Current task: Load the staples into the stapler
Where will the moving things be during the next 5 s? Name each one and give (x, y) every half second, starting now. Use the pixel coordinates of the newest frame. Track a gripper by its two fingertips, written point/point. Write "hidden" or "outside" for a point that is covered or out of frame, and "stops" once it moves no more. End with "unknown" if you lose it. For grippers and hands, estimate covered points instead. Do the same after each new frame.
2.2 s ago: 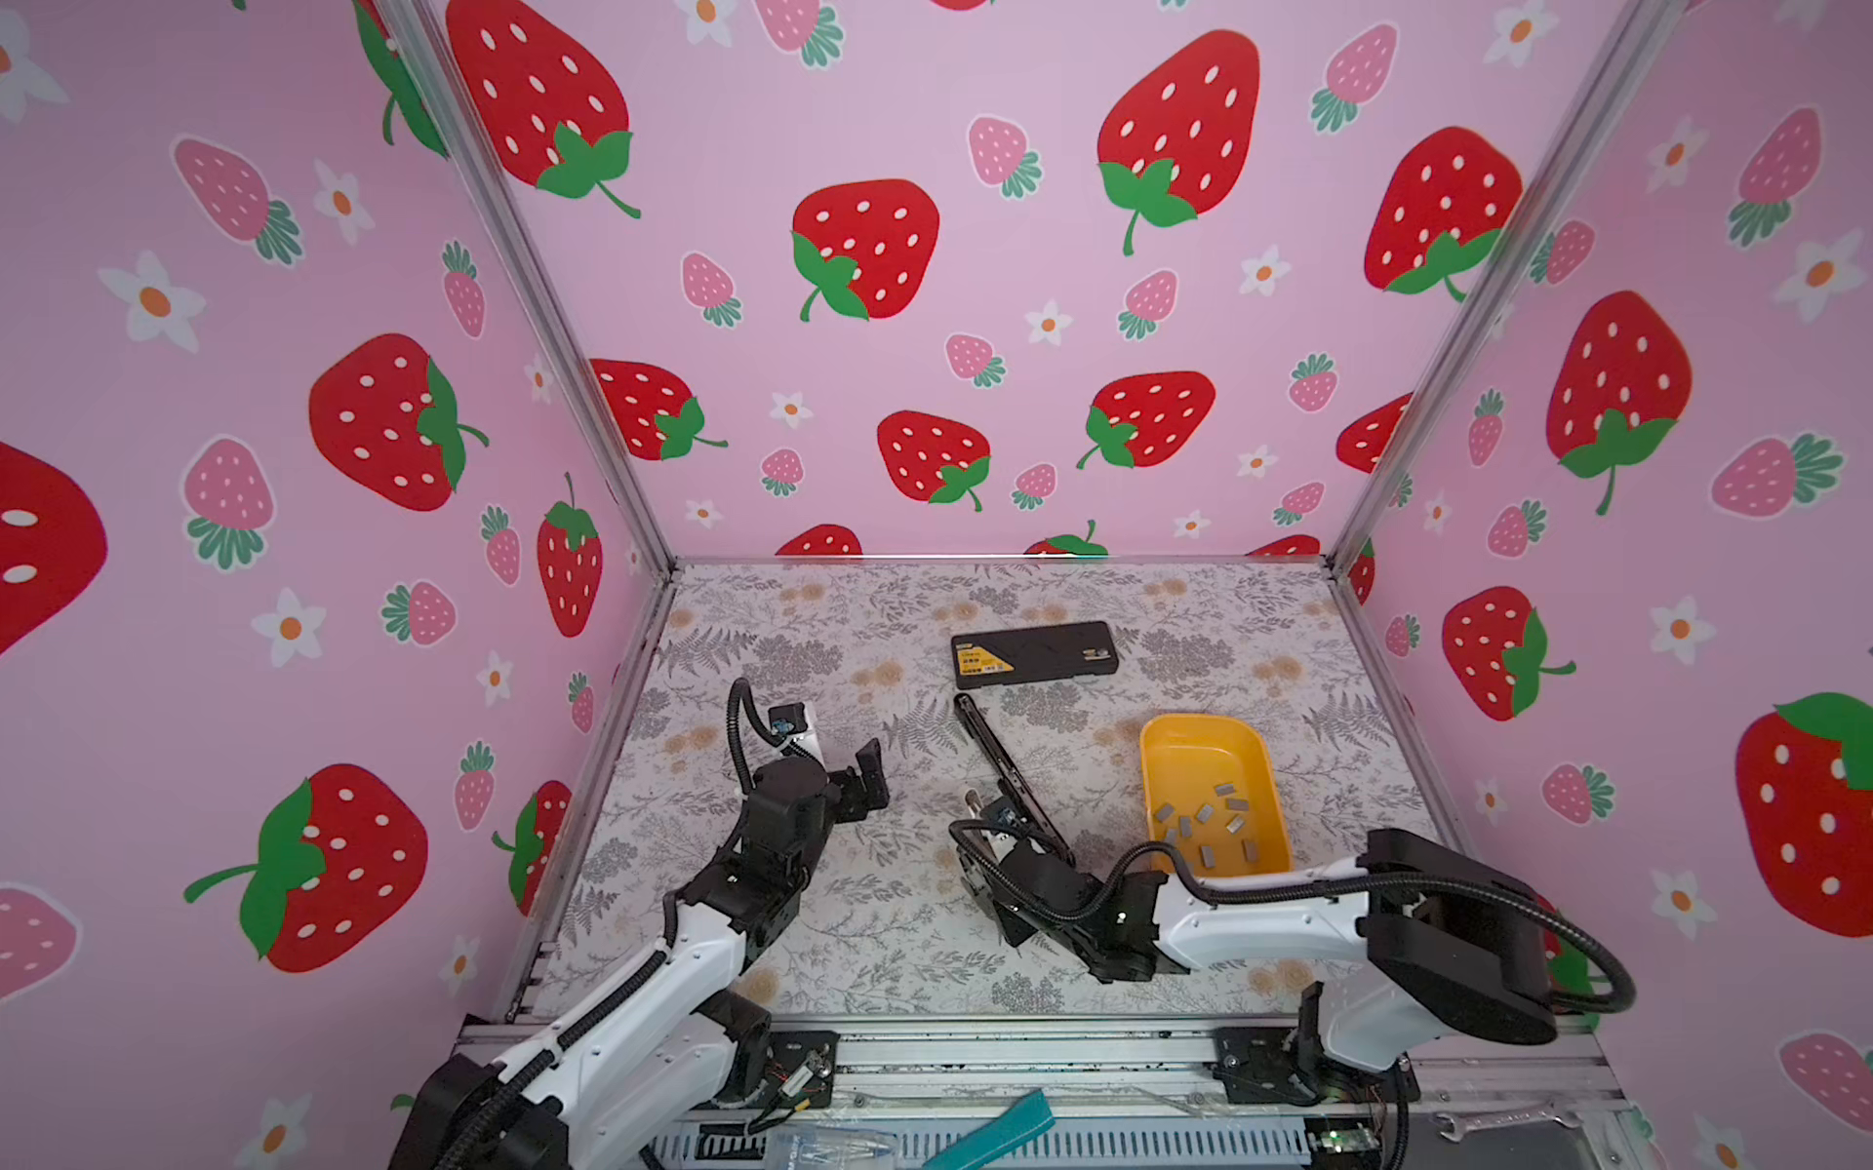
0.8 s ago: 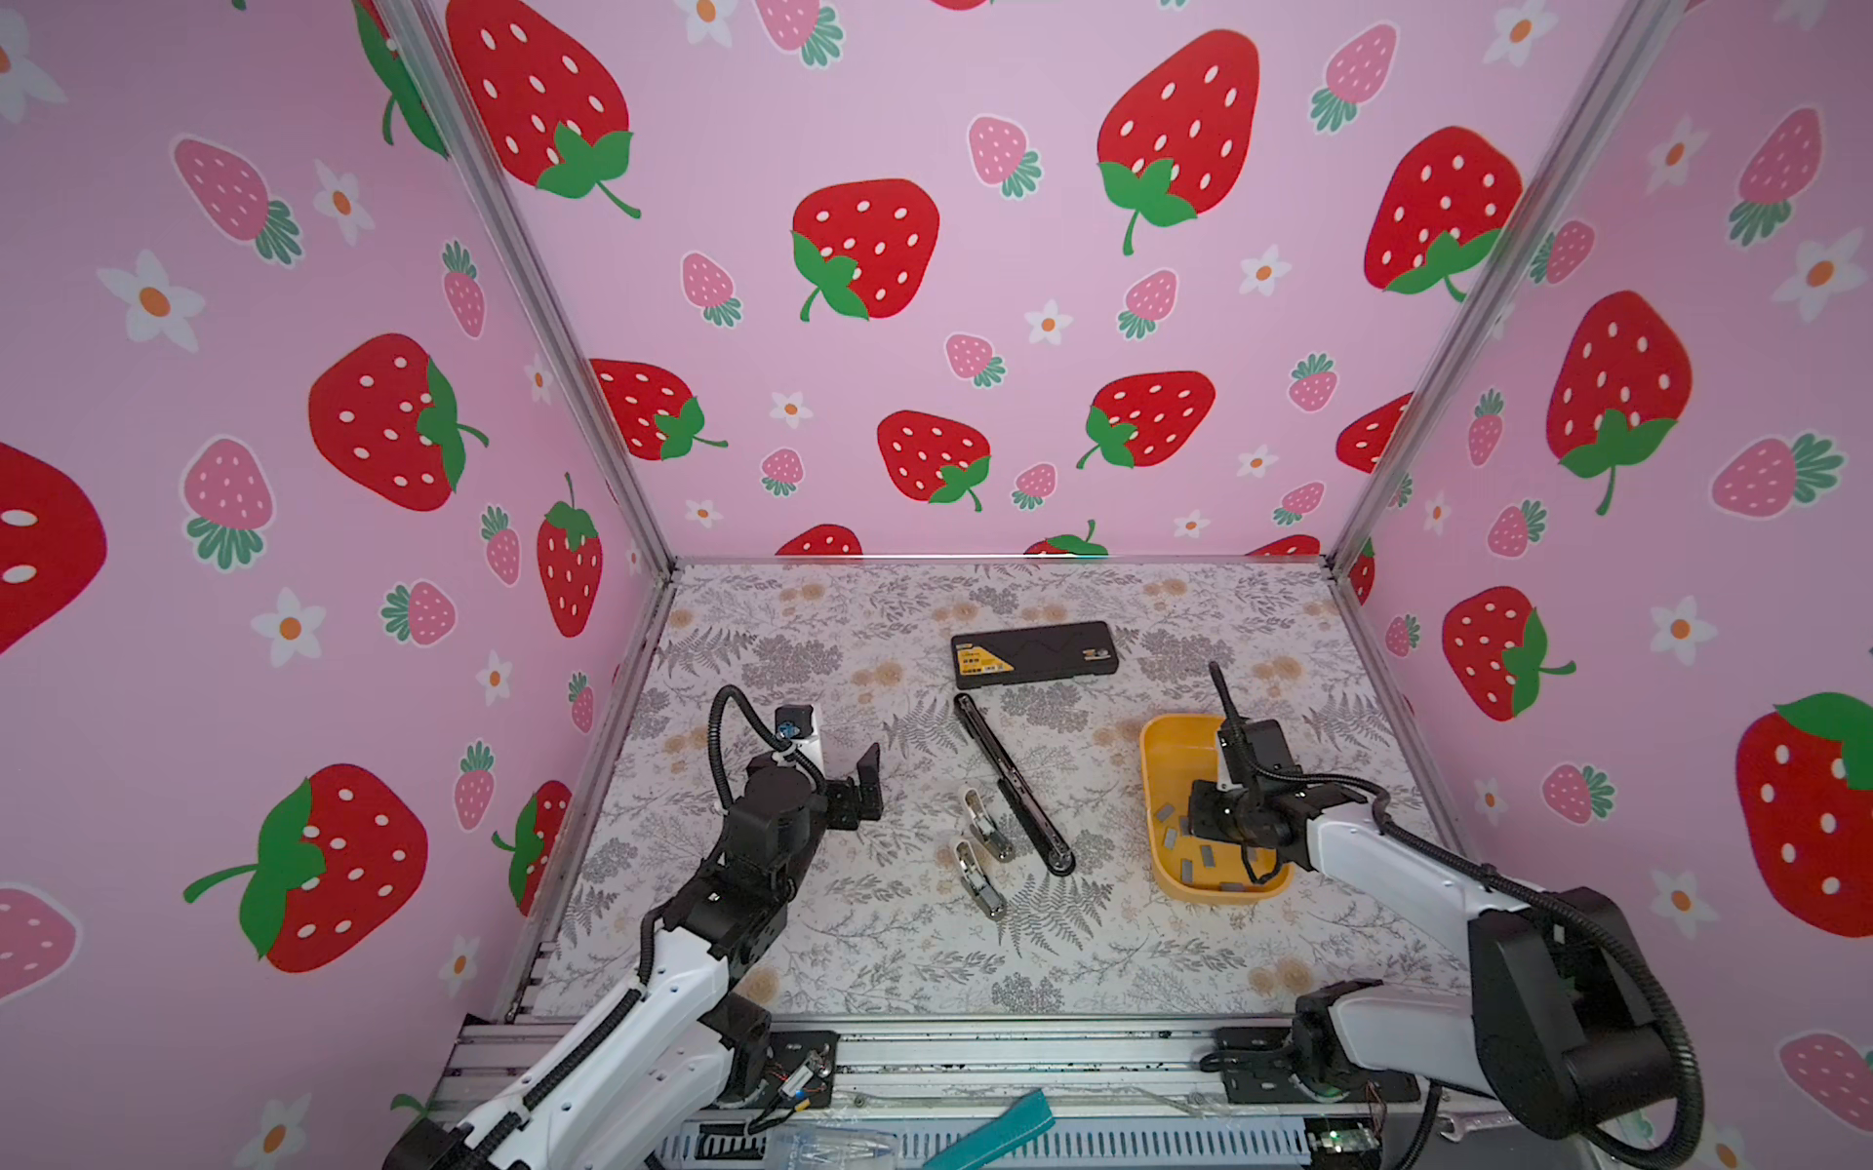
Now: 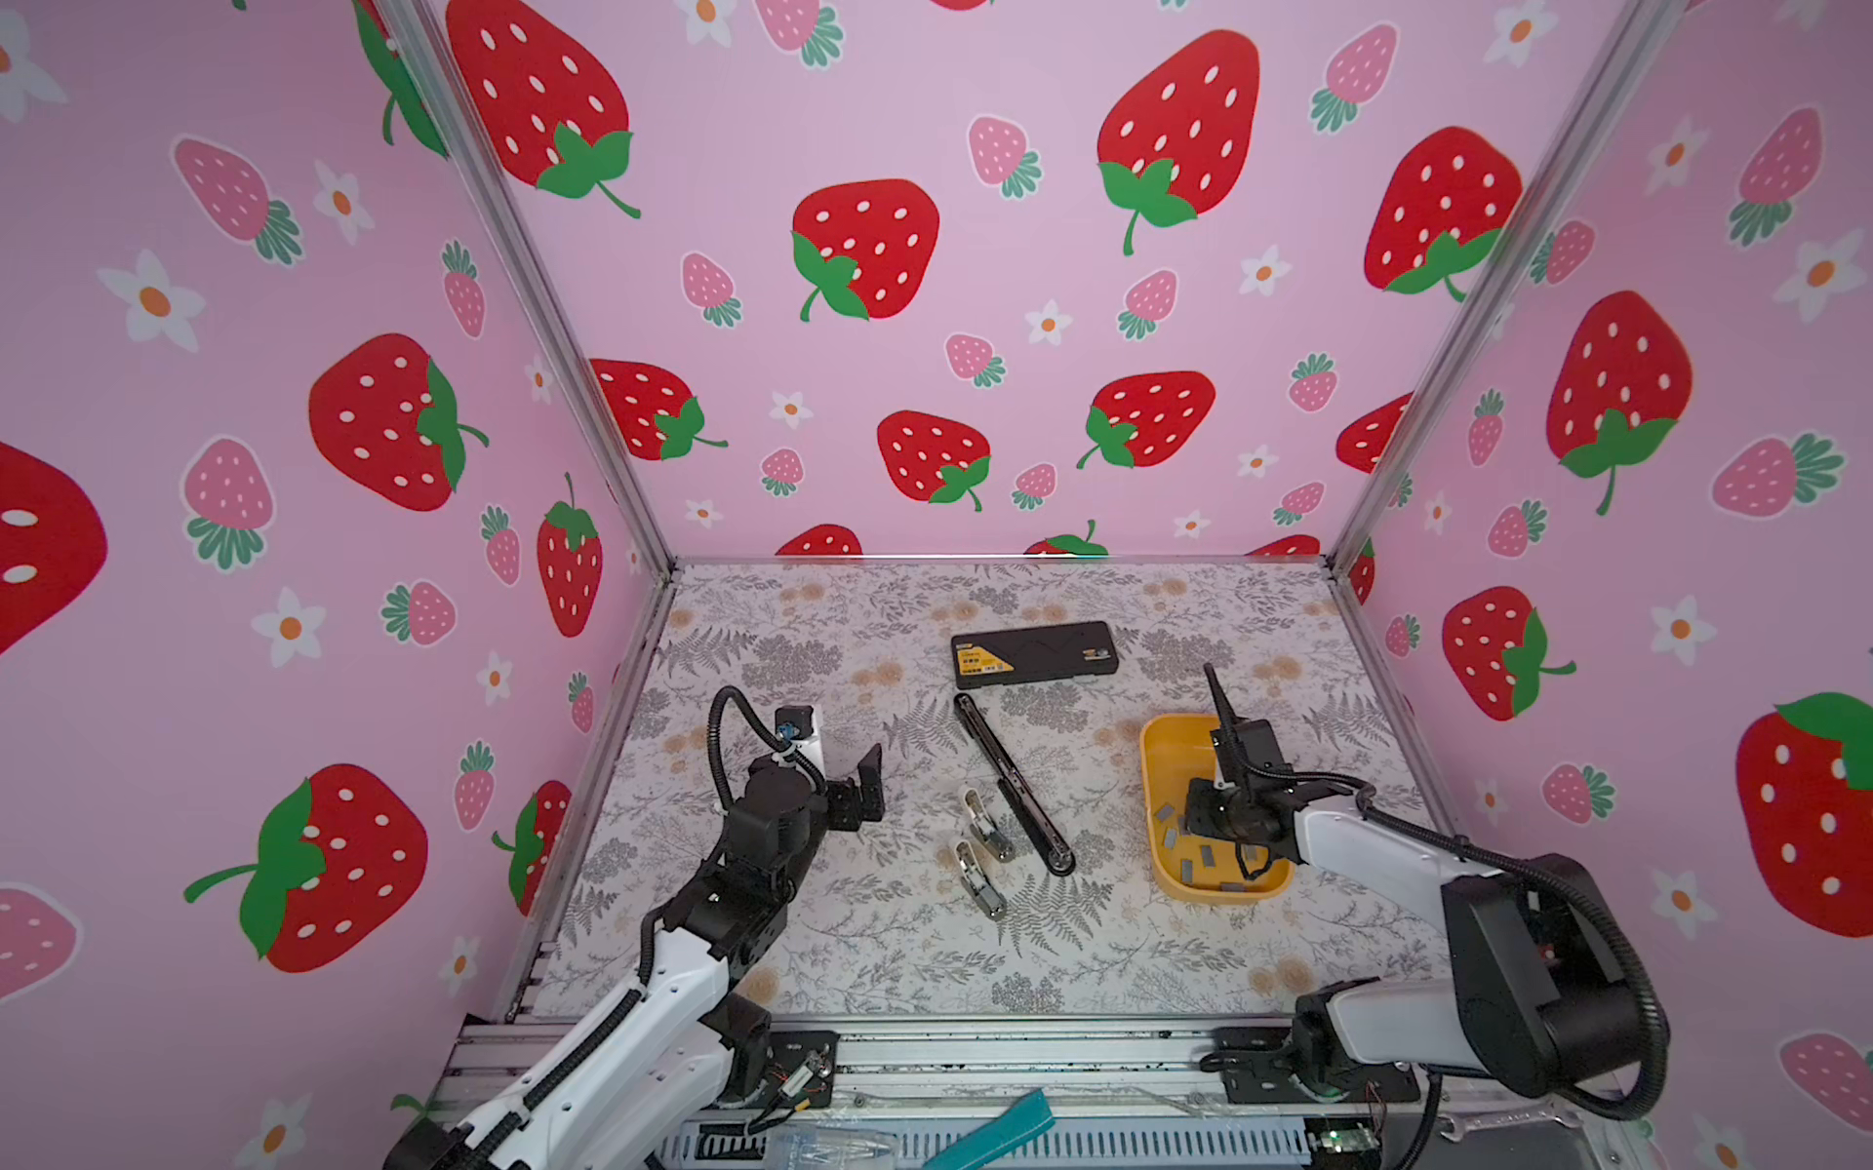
robot's left gripper: (802, 746)/(877, 749) (802, 746)/(877, 749) (802, 746)/(877, 749) (803, 746)/(877, 749) (808, 746)/(882, 750) (814, 747)/(887, 751) (825, 750)/(896, 755) (838, 755)/(907, 763) stops
robot's right gripper: (1195, 802)/(1211, 807) (1188, 791)/(1202, 795) (1184, 783)/(1202, 788) (1188, 777)/(1195, 779) (1185, 781)/(1192, 783) (1115, 770)/(1121, 769) (1020, 812)/(1025, 809) (1000, 828)/(1006, 824) (988, 824)/(993, 820) stops

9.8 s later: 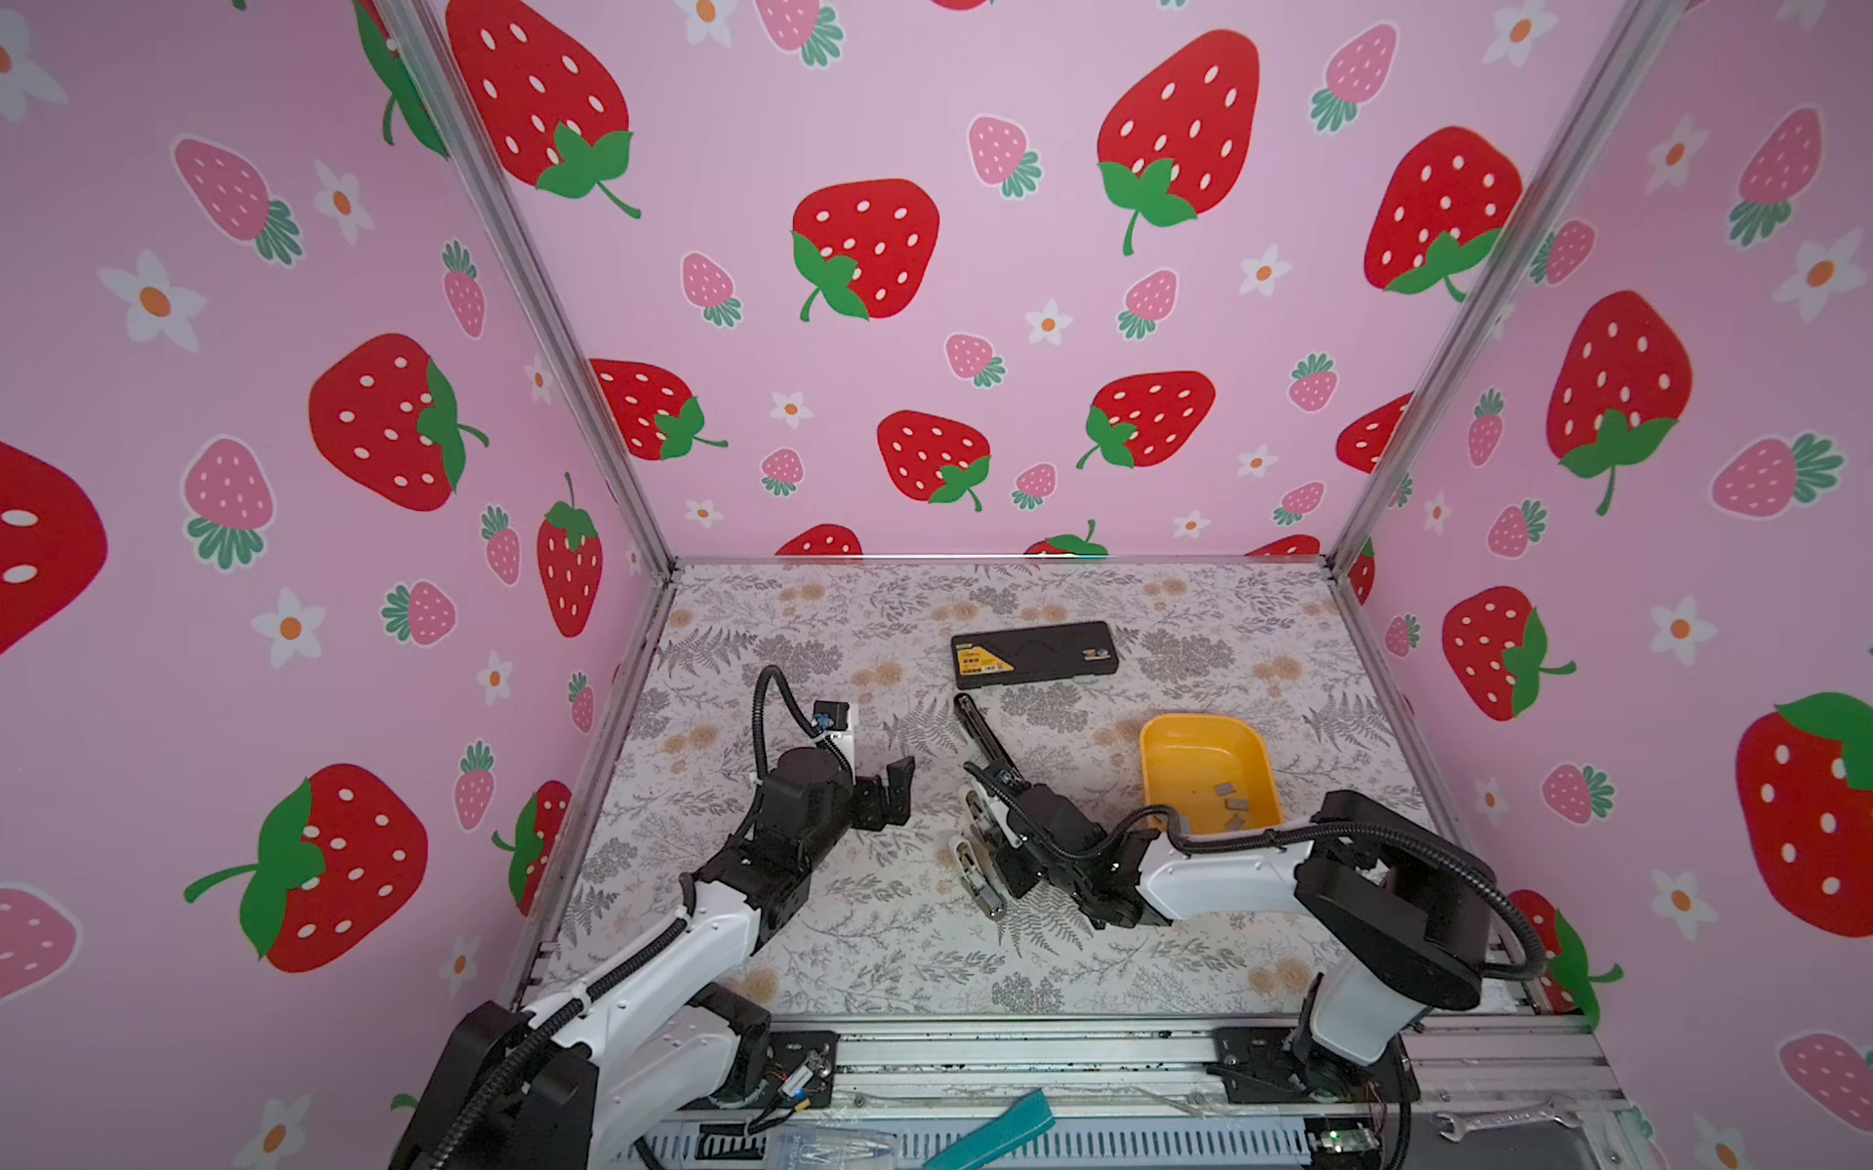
robot's right gripper: (989, 830)/(994, 827) (992, 833)/(997, 830) (993, 840)/(1006, 831) (1057, 753)/(1070, 749) (1222, 763)/(1237, 769) (1184, 785)/(1201, 792) (1158, 803)/(1185, 811) (1165, 803)/(1186, 808) (1173, 805)/(1190, 809) (1173, 804)/(1181, 806) (1171, 791)/(1178, 792)

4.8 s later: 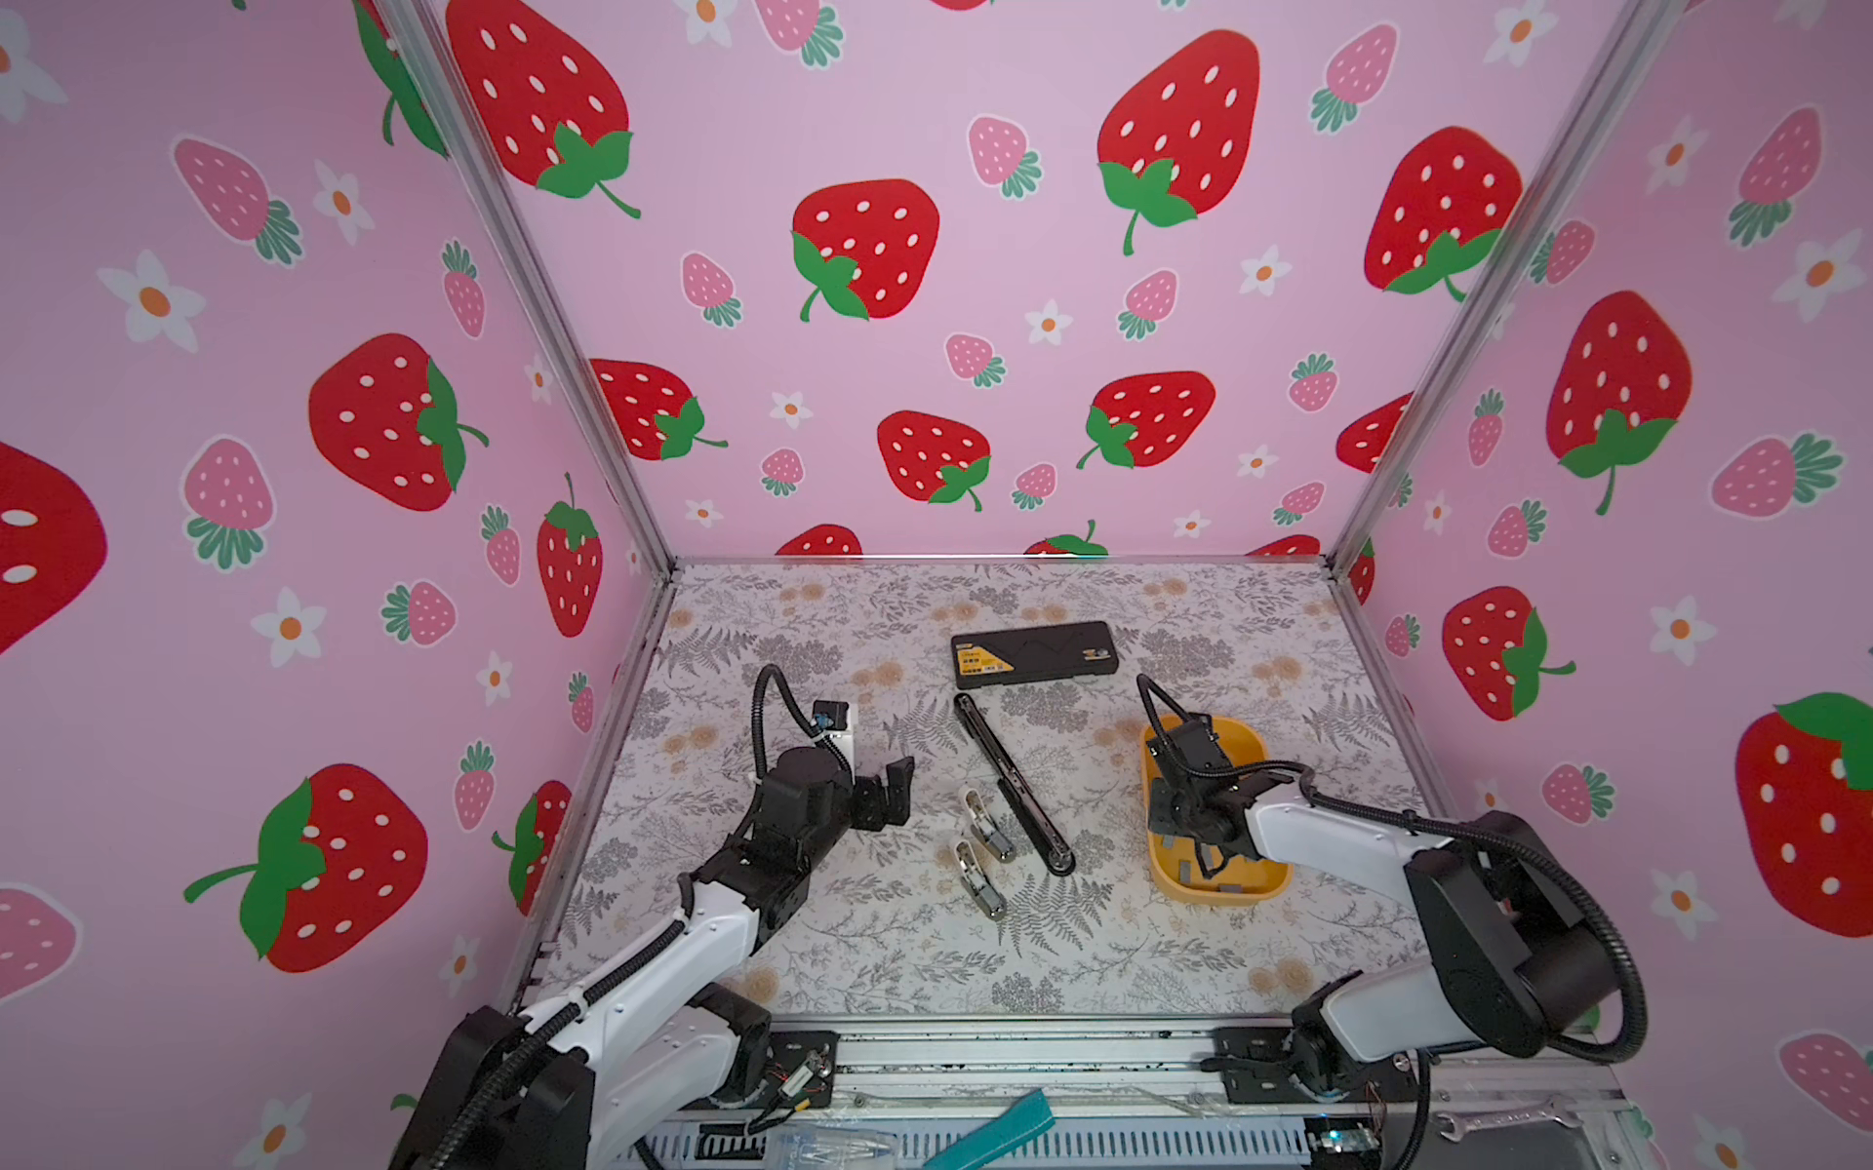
robot's right gripper: (1172, 800)/(1180, 802) (1172, 763)/(1179, 764) (1090, 763)/(1096, 761) (1044, 792)/(1050, 789) (1038, 793)/(1043, 790) stops

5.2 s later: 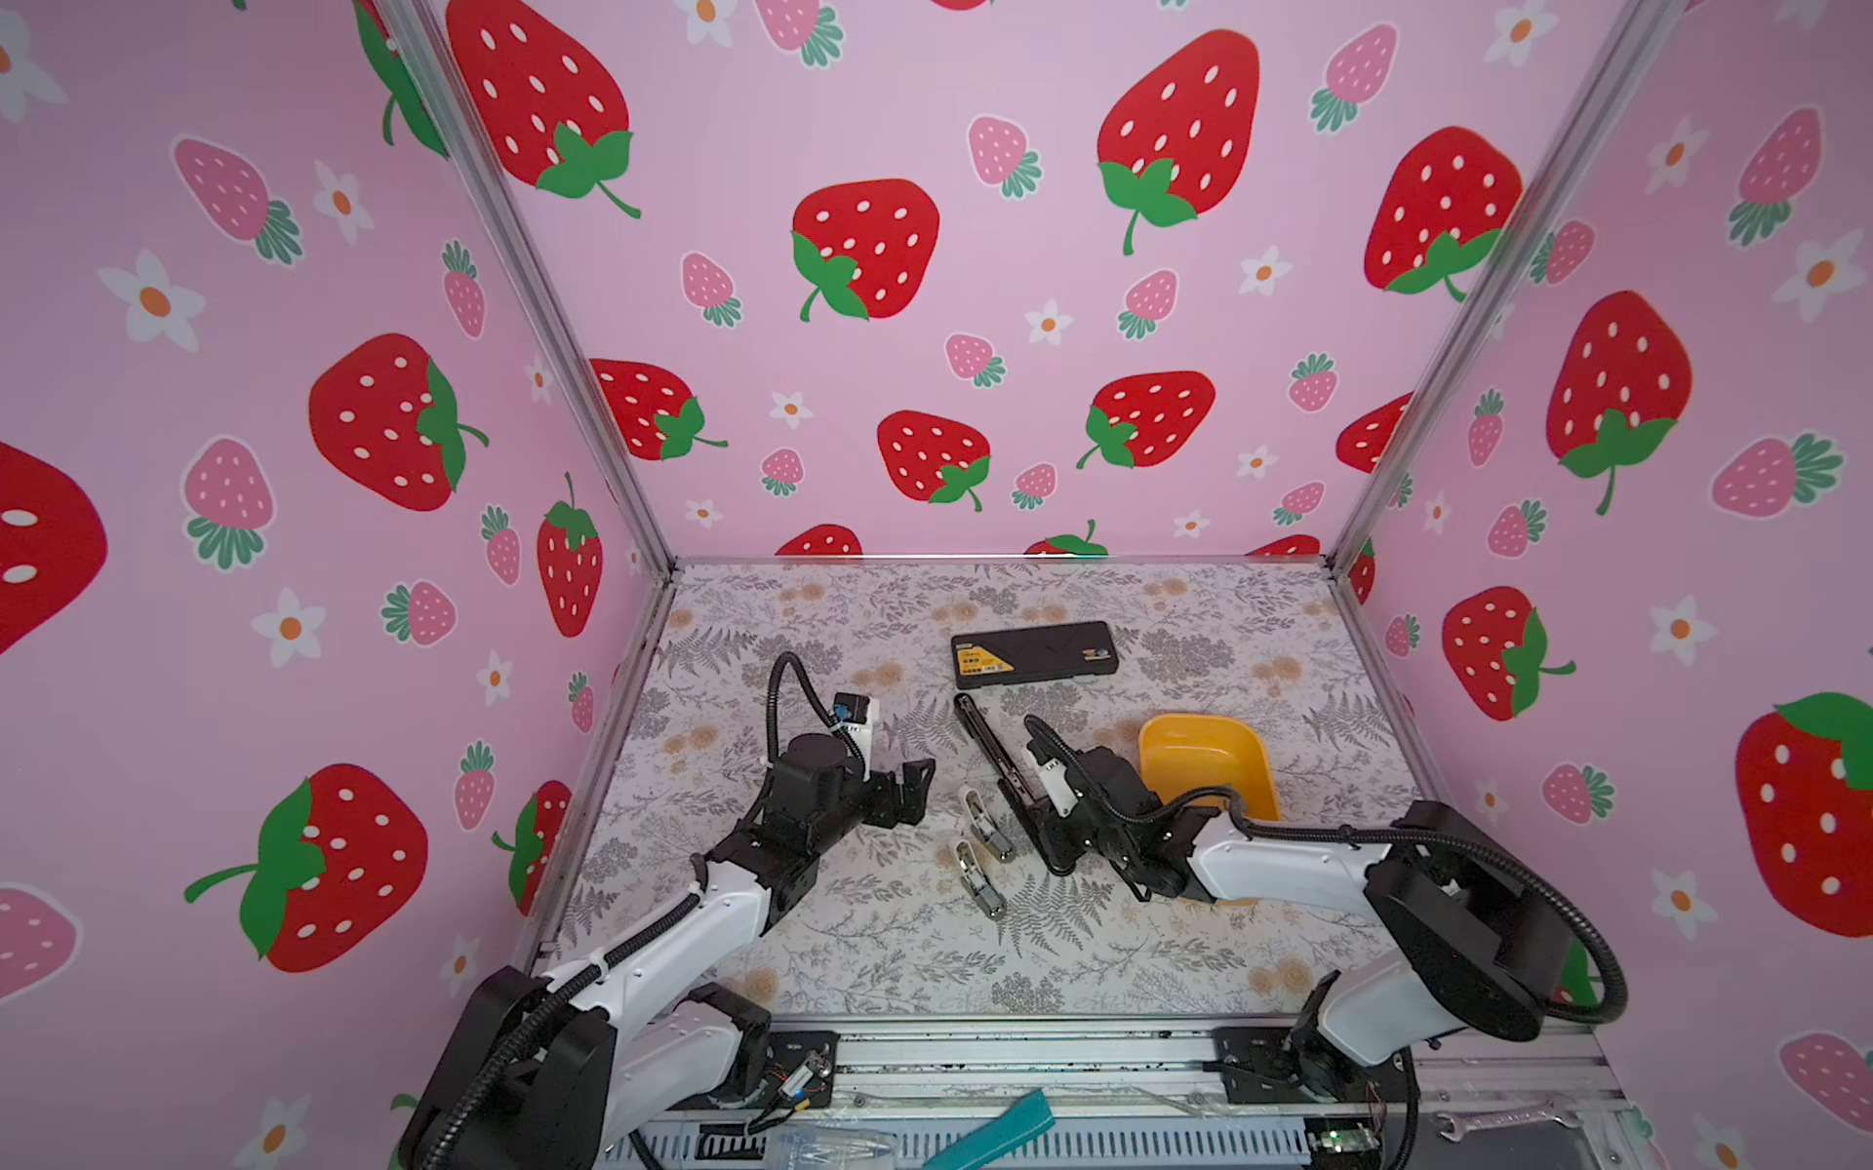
robot's left gripper: (867, 754)/(932, 765) (867, 754)/(932, 765) (867, 754)/(932, 765) (868, 754)/(932, 765) (869, 755)/(933, 766) (870, 756)/(934, 767) (870, 756)/(934, 767) (871, 756)/(935, 765) (883, 761)/(932, 766) (898, 822)/(931, 824) (904, 832)/(934, 833)
robot's right gripper: (1031, 806)/(1035, 803) (1031, 799)/(1036, 795) (1032, 802)/(1037, 799) (1031, 804)/(1036, 801) (1032, 806)/(1037, 803) (1034, 810)/(1040, 807) (1037, 819)/(1048, 813) (1033, 804)/(1050, 795) (995, 892)/(1019, 868) (977, 923)/(1001, 901) (968, 919)/(984, 905)

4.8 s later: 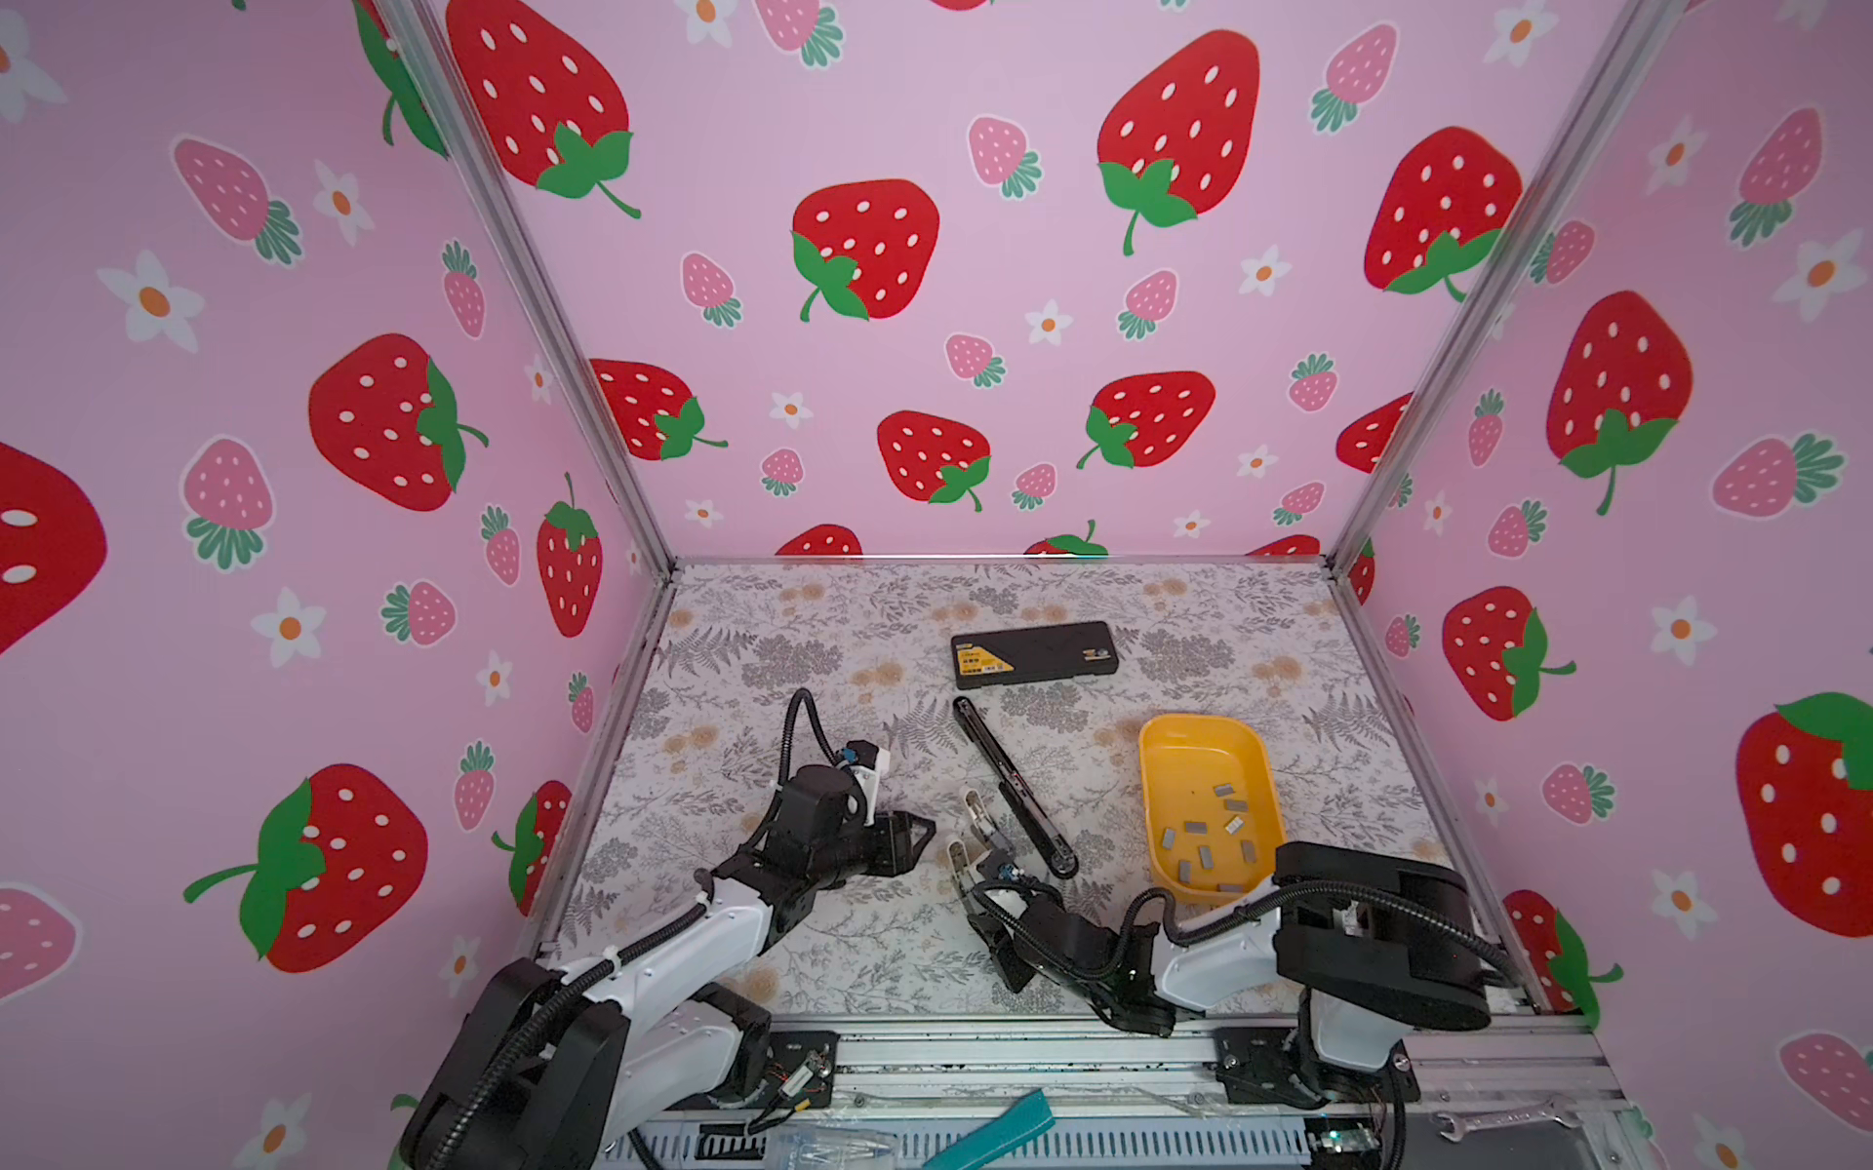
robot's left gripper: (903, 827)/(934, 828) (919, 838)/(948, 843) (915, 858)/(946, 870) (919, 862)/(949, 875) (919, 862)/(948, 874) (918, 869)/(946, 880) (925, 869)/(951, 880) (935, 865)/(958, 875) (933, 861)/(959, 872) (930, 822)/(969, 836) (931, 805)/(972, 814)
robot's right gripper: (968, 920)/(985, 905) (963, 916)/(977, 902) (949, 918)/(968, 899) (972, 916)/(990, 897) (949, 879)/(958, 871) (957, 881)/(965, 874) (955, 885)/(964, 878) (955, 891)/(965, 883) (954, 899)/(966, 889) (986, 869)/(1008, 855) (997, 871)/(1020, 855)

